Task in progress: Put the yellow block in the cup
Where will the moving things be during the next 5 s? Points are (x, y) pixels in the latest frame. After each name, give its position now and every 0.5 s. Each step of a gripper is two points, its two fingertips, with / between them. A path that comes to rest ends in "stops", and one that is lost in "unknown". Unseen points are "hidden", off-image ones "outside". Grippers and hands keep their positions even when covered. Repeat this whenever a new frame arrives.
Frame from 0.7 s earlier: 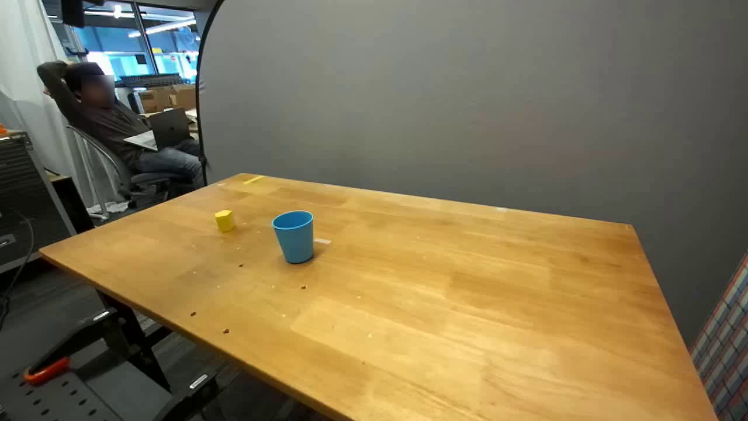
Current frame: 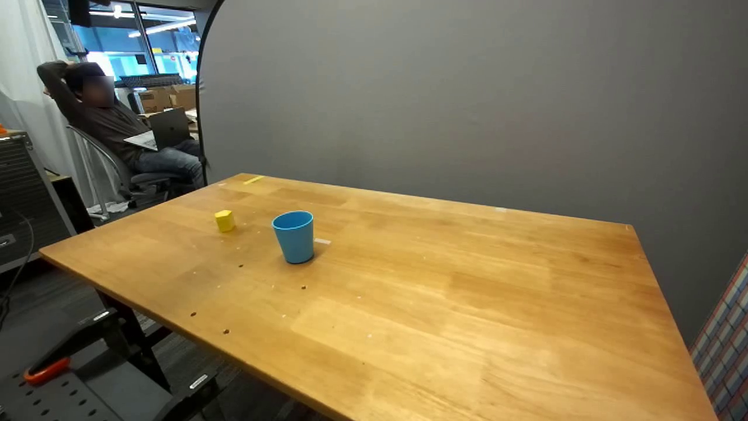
yellow block: (224, 220) (224, 220) (224, 220) (224, 220) (224, 220) (224, 220) (224, 220) (225, 219) (237, 197) (253, 174) (269, 156)
gripper: (102, 2)/(85, 24) (166, 74)/(150, 71) (209, 148)/(192, 142) (213, 197)/(196, 193) (204, 201)/(187, 198) (226, 201)/(208, 199) (230, 213)/(213, 210) (228, 221)/(220, 219) (236, 209)/(228, 207) (259, 158)/(253, 156) (267, 157)/(266, 155)

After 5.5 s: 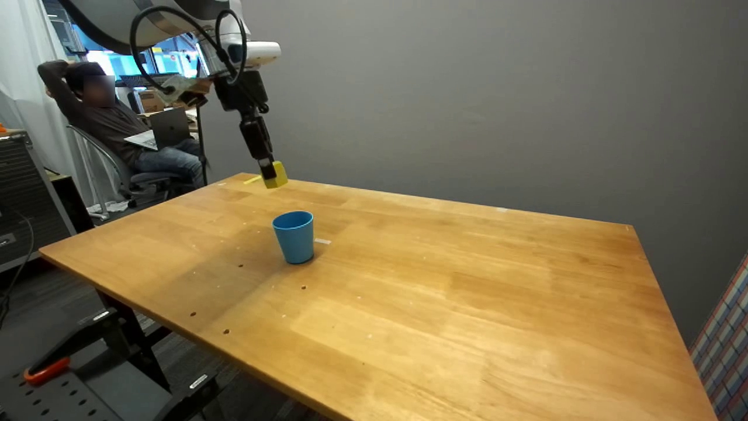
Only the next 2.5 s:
gripper: (272, 177)/(273, 173) (281, 188)/(282, 183) (279, 189)/(282, 179) (238, 177)/(236, 168) (171, 130)/(158, 134) (174, 96)/(151, 104)

